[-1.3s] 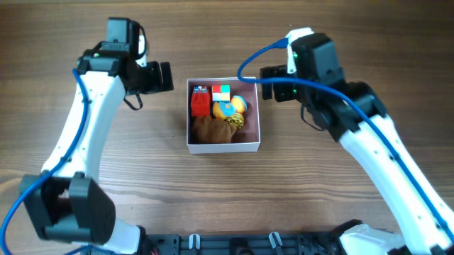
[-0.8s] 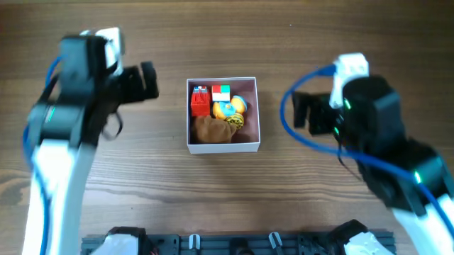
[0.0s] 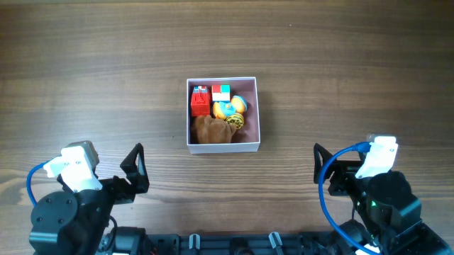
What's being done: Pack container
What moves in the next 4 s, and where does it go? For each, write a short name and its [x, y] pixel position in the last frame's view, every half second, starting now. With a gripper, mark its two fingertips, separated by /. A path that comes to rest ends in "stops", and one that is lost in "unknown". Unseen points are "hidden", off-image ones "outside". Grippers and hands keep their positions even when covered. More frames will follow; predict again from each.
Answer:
robot's left gripper: [97, 150]/[140, 145] [97, 150]/[140, 145] [97, 150]/[140, 145] [97, 150]/[140, 145] [97, 150]/[140, 145] [100, 154]/[138, 148] [117, 137]/[151, 135] stops
robot's right gripper: [317, 146]/[356, 147] [325, 130]/[365, 130] [335, 124]/[380, 120] [320, 132]/[358, 128] stops

